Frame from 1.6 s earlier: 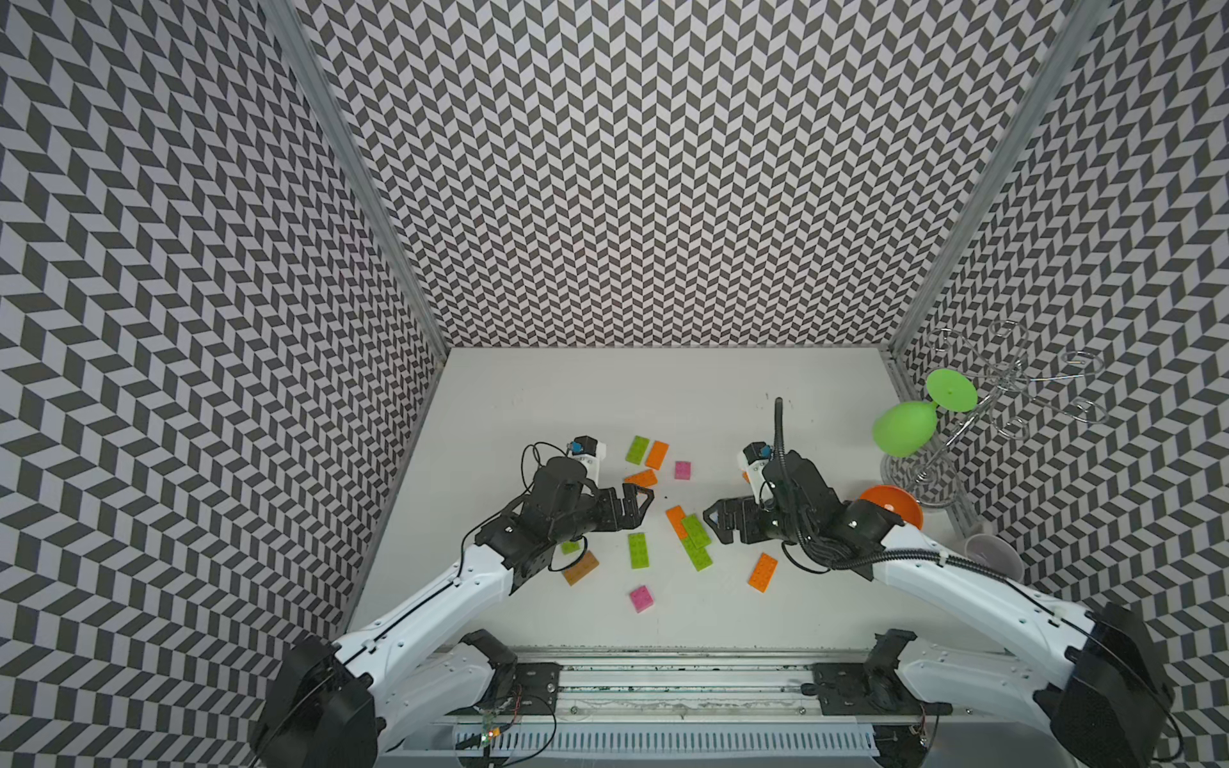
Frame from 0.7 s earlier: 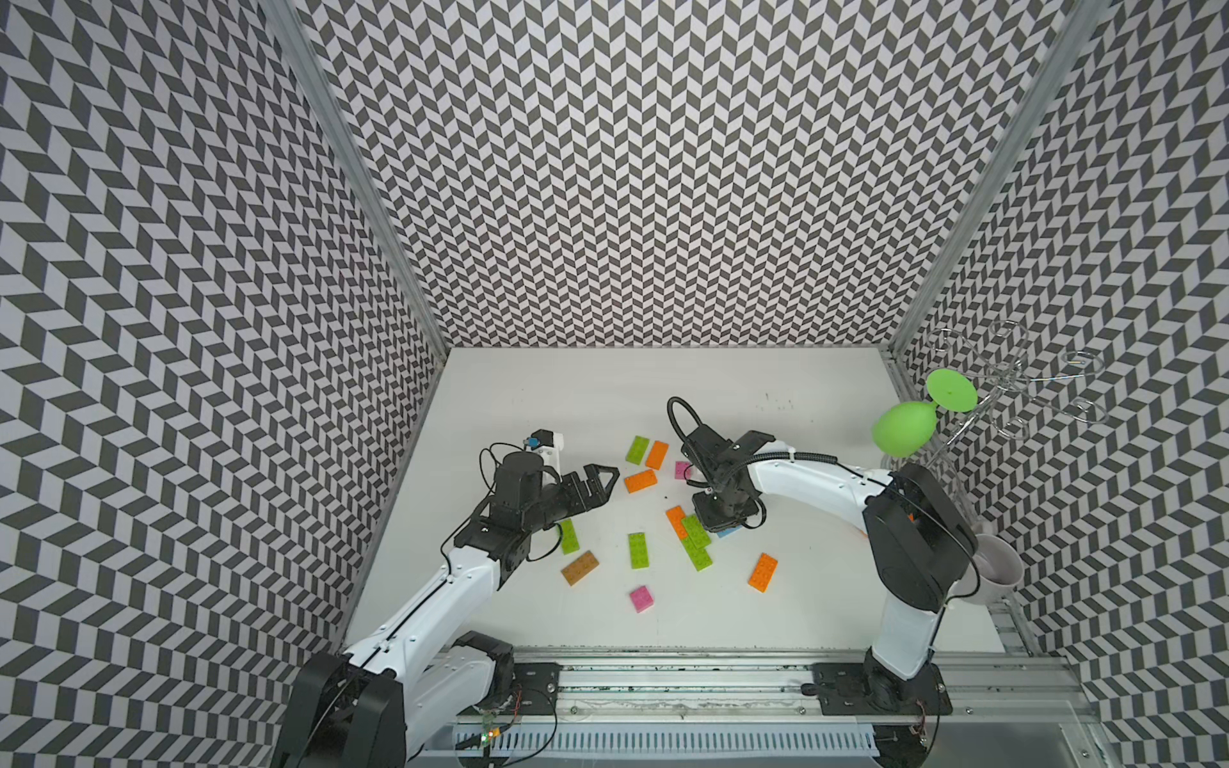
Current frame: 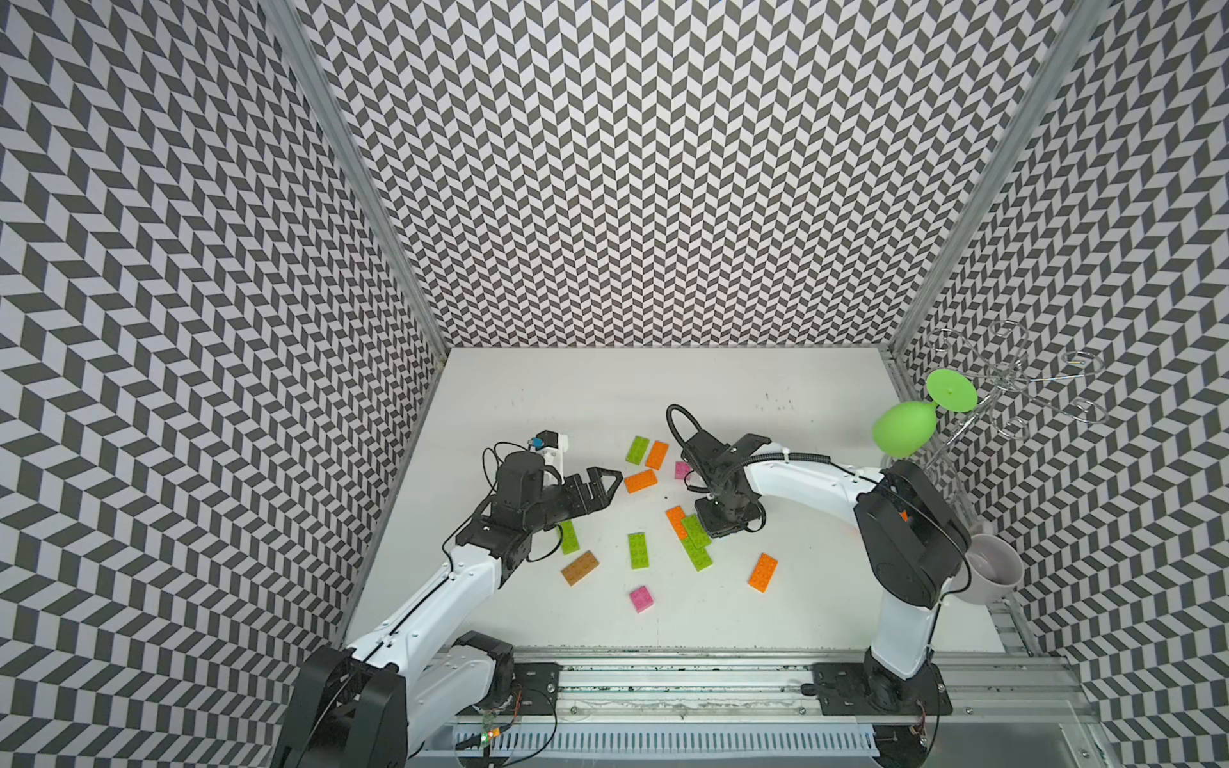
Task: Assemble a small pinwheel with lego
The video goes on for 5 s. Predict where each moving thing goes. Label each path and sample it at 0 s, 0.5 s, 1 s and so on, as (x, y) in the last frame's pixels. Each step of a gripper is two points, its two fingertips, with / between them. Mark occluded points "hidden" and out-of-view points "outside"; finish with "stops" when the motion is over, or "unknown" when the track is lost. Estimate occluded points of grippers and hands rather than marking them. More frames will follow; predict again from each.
left gripper: (622, 472)/(611, 501) (623, 473)/(612, 502) (624, 474)/(612, 503) (626, 475)/(614, 504) (628, 476)/(614, 505) (628, 476)/(614, 505) (628, 476)/(614, 505) (617, 470)/(604, 497) (595, 469)/(581, 494) stops
right gripper: (710, 536)/(739, 528) (711, 536)/(739, 528) (712, 536)/(739, 528) (712, 533)/(739, 525) (712, 530)/(739, 522) (714, 535)/(741, 527) (714, 536)/(741, 528) (706, 520)/(732, 511) (683, 520)/(708, 509) stops

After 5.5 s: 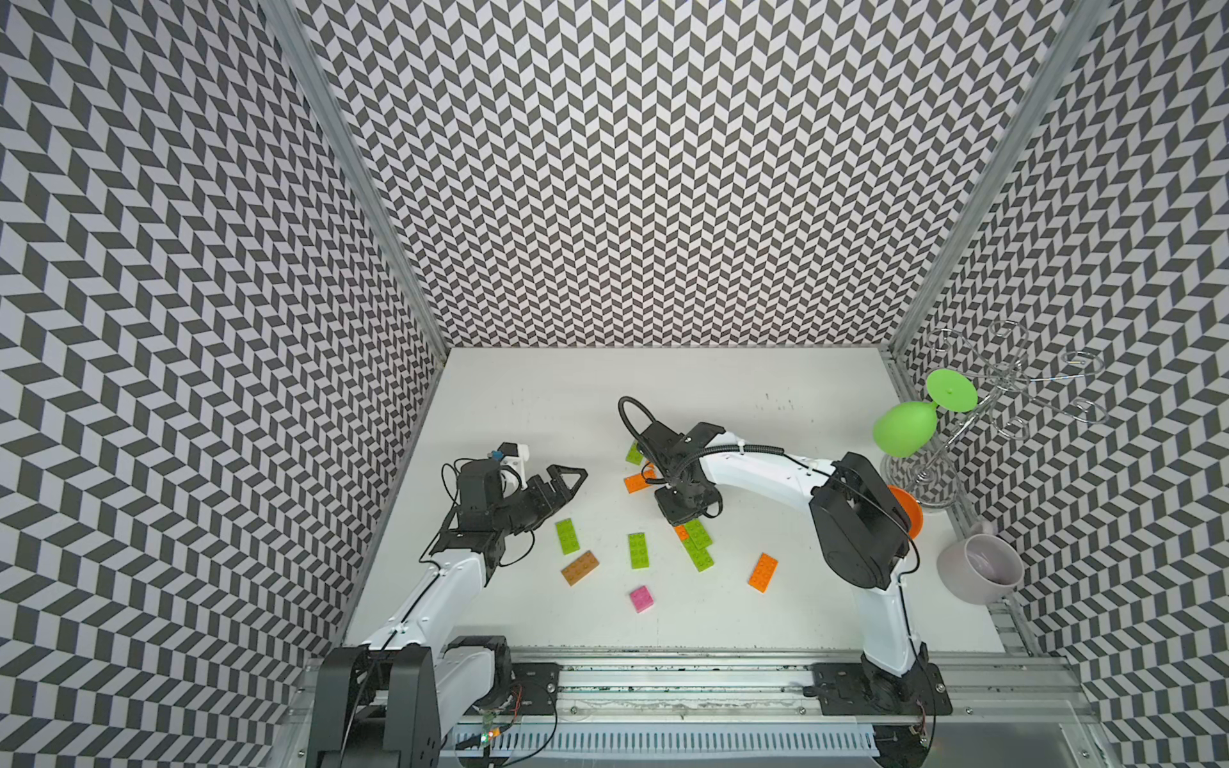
left gripper: (588, 470)/(574, 495) (589, 470)/(574, 495) (606, 470)/(593, 497) (609, 472)/(596, 499) (609, 474)/(595, 501) (609, 476)/(595, 501) (614, 480)/(599, 505) (621, 487)/(606, 511) (626, 493)/(612, 516) (626, 487)/(613, 512) (651, 498)/(636, 523)
right gripper: (674, 524)/(701, 513) (674, 524)/(701, 513) (674, 524)/(701, 513) (673, 521)/(699, 510) (666, 511)/(695, 499) (672, 513)/(701, 501) (672, 515)/(701, 504) (672, 519)/(700, 507) (678, 517)/(705, 507) (674, 503)/(704, 495) (700, 518)/(726, 511)

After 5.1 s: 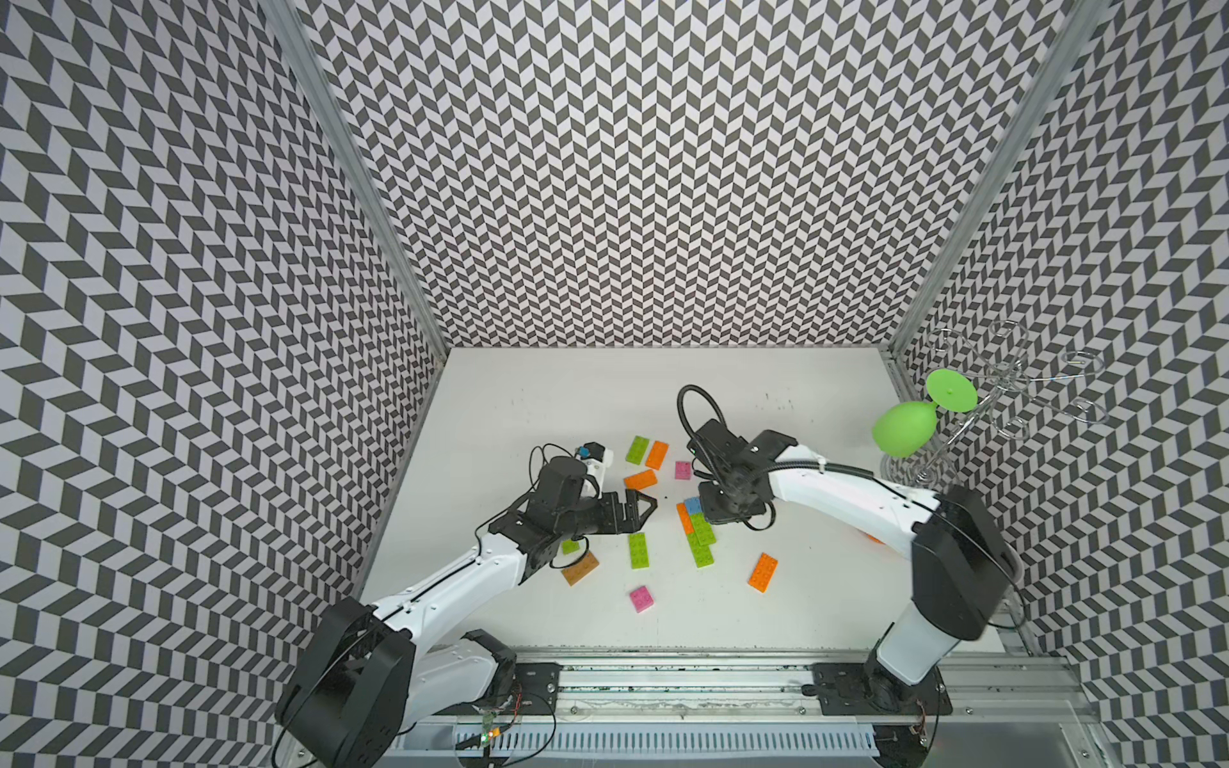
orange lego brick: (762, 570) (762, 570) (762, 570) hidden (778, 576) stops
left gripper: (657, 501)/(641, 526) (704, 514)/(688, 538) (714, 507)/(694, 531) (703, 502)/(683, 526) (684, 492)/(667, 517) stops
right gripper: (707, 522)/(732, 516) (750, 569)/(778, 575) (751, 581)/(780, 589) (754, 581)/(786, 588) (760, 578)/(794, 584) (764, 580)/(795, 586) stops

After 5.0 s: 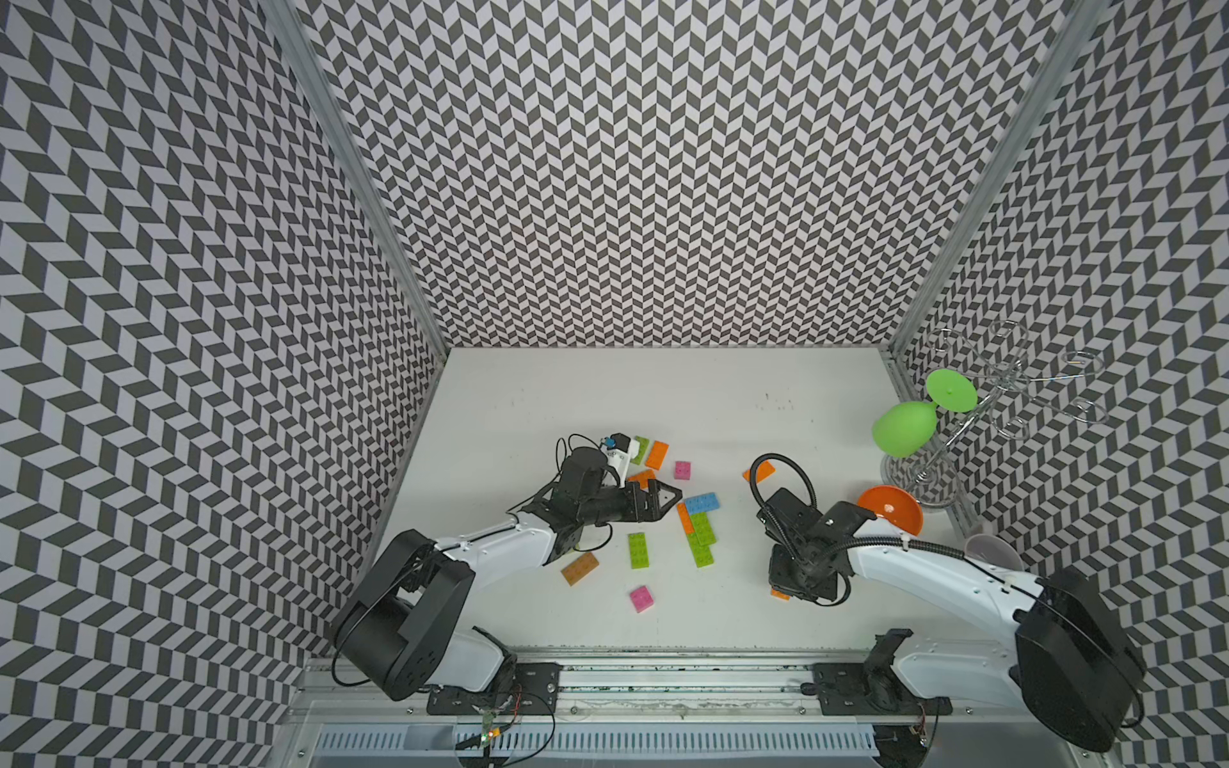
orange lego brick: (783, 582) (783, 579) (782, 566) hidden hidden (678, 499) (678, 502) (678, 503) hidden hidden hidden
left gripper: (682, 492)/(664, 515) (677, 488)/(661, 513) (644, 478)/(629, 505) (575, 463)/(562, 491) (560, 466)/(542, 500) (545, 468)/(523, 509) (543, 470)/(520, 511) (543, 470)/(522, 511) (557, 469)/(539, 503) (579, 467)/(567, 489) (595, 470)/(586, 484)
right gripper: (770, 586)/(799, 591) (770, 583)/(798, 588) (756, 559)/(783, 562) (705, 509)/(732, 506) (688, 508)/(714, 503) (672, 507)/(697, 500) (668, 509)/(693, 502) (668, 511)/(693, 503) (671, 514)/(696, 506) (674, 520)/(699, 511) (682, 526)/(707, 518)

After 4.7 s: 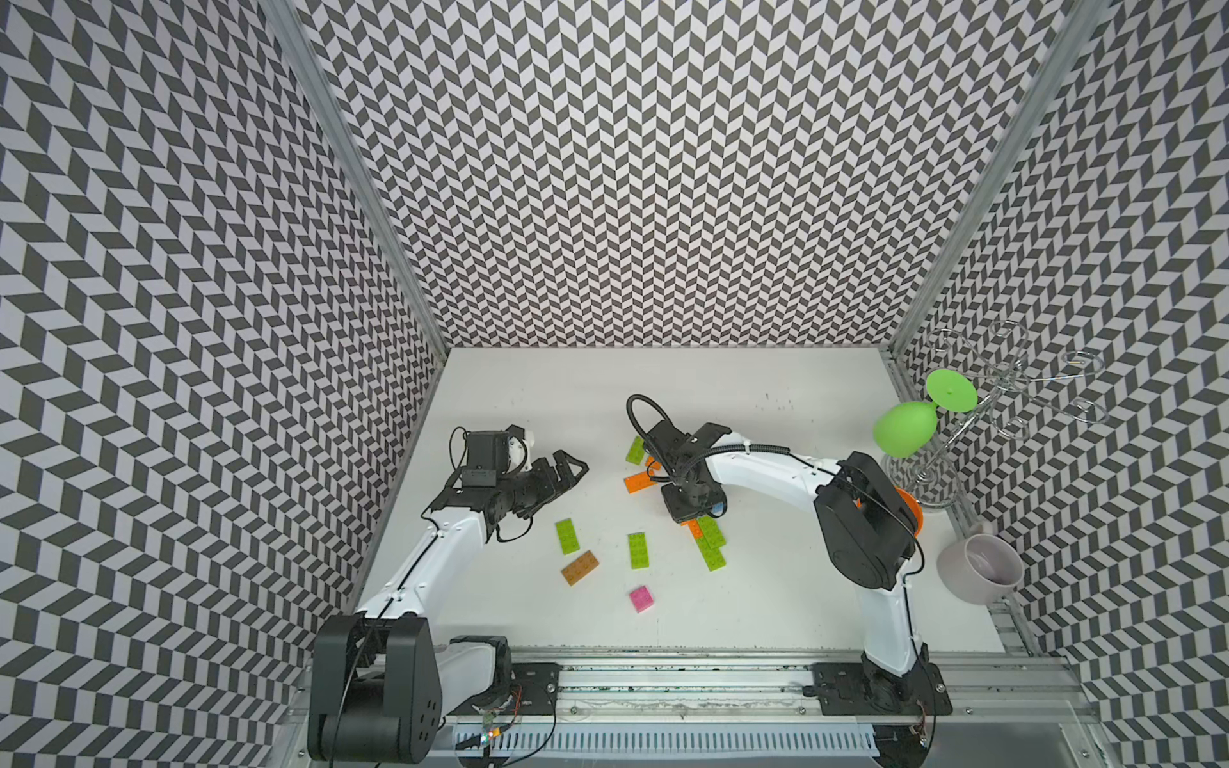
blue lego brick: (705, 507) (711, 529) (709, 553) (709, 553) (709, 553) (706, 541) (703, 533) (699, 532) (699, 532) hidden hidden
orange lego brick: hidden hidden (707, 526) (707, 526) (707, 526) hidden hidden (672, 538) stops
green and orange lego assembly: (705, 538) (699, 545) (678, 545) (678, 545) (678, 545) (689, 559) (699, 568) stops
left gripper: (588, 467)/(578, 484) (600, 472)/(590, 487) (621, 488)/(611, 504) (650, 511)/(639, 525) (668, 521)/(652, 534) (684, 550)/(666, 563) (691, 542)/(675, 558) (691, 505)/(678, 526) (621, 468)/(609, 490) (547, 460)/(537, 483) (501, 464)/(491, 487)
right gripper: (676, 522)/(701, 513) (681, 525)/(707, 516) (687, 518)/(714, 511) (712, 506)/(737, 506) (739, 501)/(762, 503) (748, 503)/(770, 505) (747, 497)/(764, 506) (741, 486)/(751, 507) (702, 489)/(714, 509) (638, 541)/(634, 535) (600, 570)/(586, 552)

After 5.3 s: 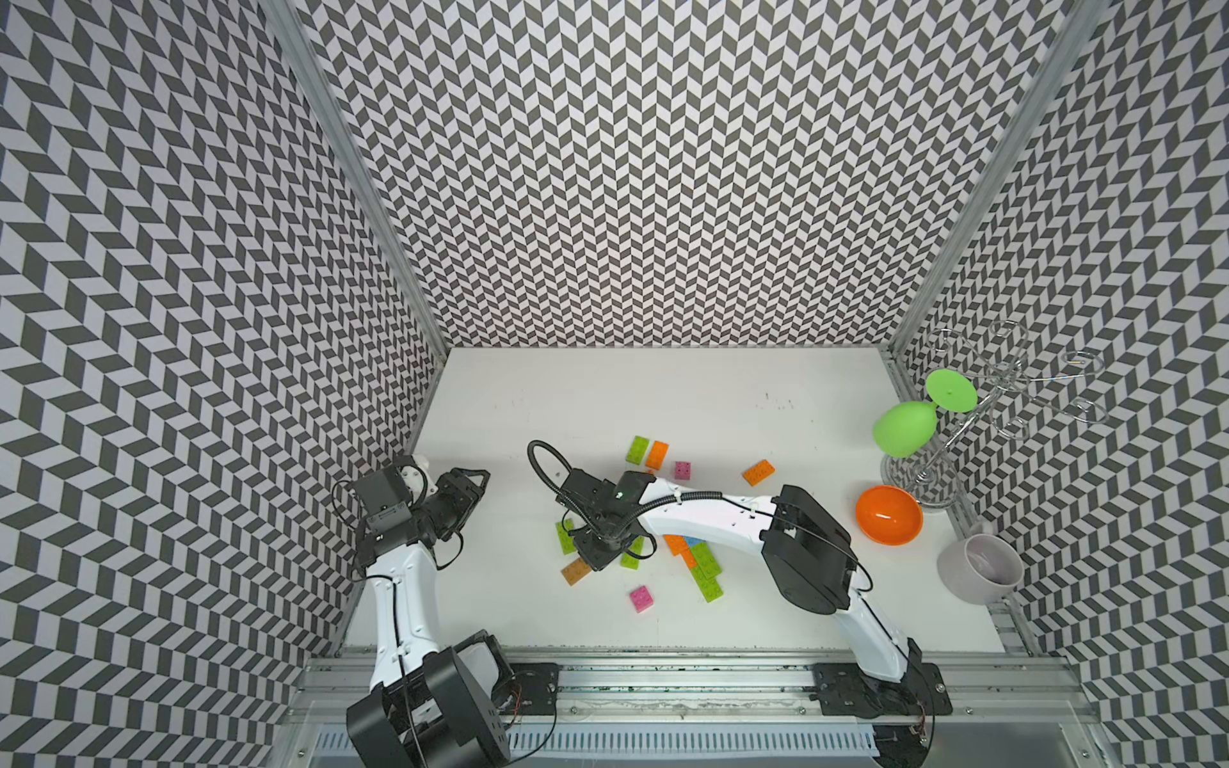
brown lego brick: (580, 566) (578, 568) (578, 568) (586, 567) (610, 559) (674, 559) stops
left gripper: (490, 472)/(480, 493) (490, 472)/(480, 493) (490, 472)/(480, 493) (490, 472)/(480, 493) (494, 470)/(485, 493) (547, 465)/(536, 488) (561, 463)/(549, 486) stops
right gripper: (595, 570)/(580, 553) (593, 574)/(578, 557) (588, 578)/(572, 559) (592, 579)/(576, 560) (617, 571)/(602, 551) (686, 572)/(672, 551) stops

